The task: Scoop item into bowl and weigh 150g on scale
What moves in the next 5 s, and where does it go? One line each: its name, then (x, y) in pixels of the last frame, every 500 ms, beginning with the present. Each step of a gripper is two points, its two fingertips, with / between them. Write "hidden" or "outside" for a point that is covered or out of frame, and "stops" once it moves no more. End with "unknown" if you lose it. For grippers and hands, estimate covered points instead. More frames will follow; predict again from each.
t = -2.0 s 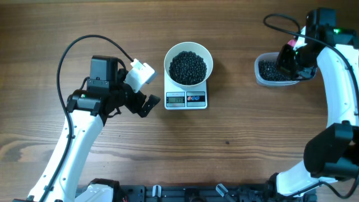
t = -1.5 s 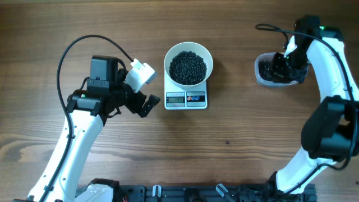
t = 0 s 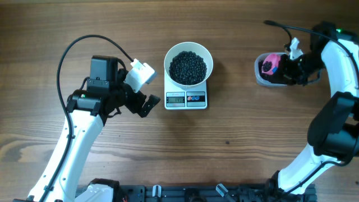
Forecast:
pink scoop with blue handle: (273, 65) (279, 70) (276, 68) (279, 70) (277, 69) (273, 66) (267, 52) (234, 40) (210, 41) (205, 45) (204, 47)
robot's right gripper: (271, 81)/(272, 81) (278, 86)/(279, 87) (274, 81)/(274, 82) (279, 87)/(279, 87) (278, 83)/(279, 83) (271, 80)/(272, 80) (266, 72)/(266, 72) (230, 55)/(230, 55) (210, 62)/(211, 62) (212, 67)/(213, 67) (209, 68)/(209, 68)

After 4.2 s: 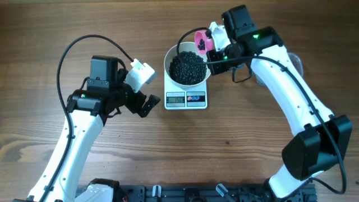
pink scoop with blue handle: (205, 44) (205, 46) (202, 48) (199, 50) (198, 51) (198, 50) (197, 50) (194, 48) (195, 44) (213, 34) (255, 32)
robot's right gripper: (210, 65)/(210, 65) (212, 67)/(213, 66) (208, 69)/(209, 68) (205, 70)/(206, 70) (206, 71)/(207, 70) (208, 70)/(208, 70) (208, 70)/(208, 70) (204, 69)/(204, 69) (202, 65)/(202, 65) (213, 56)/(214, 56) (264, 62)/(265, 62)

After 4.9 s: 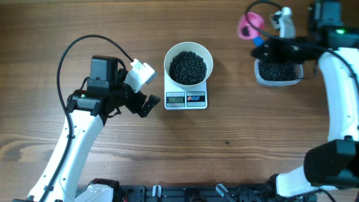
pink scoop with blue handle: (252, 29) (265, 46) (276, 61) hidden hidden (269, 74) stops
robot's right gripper: (255, 55)/(255, 55) (279, 79)/(279, 79) (279, 86)/(279, 86) (279, 79)/(280, 79) (258, 80)/(259, 80) (253, 77)/(264, 87) (261, 63)/(276, 79) (286, 64)/(300, 83) (307, 107)/(343, 116) (283, 95)/(319, 96) (274, 99)/(306, 101)

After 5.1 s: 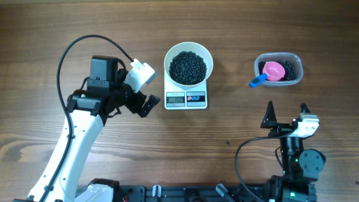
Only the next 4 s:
robot's left gripper: (139, 80)/(159, 100) (139, 80)/(159, 100) (139, 80)/(159, 100) (139, 83)/(159, 102) (128, 84)/(152, 102) (98, 101)/(131, 111) (88, 99)/(122, 104) (94, 105)/(125, 108) (95, 105)/(126, 108)

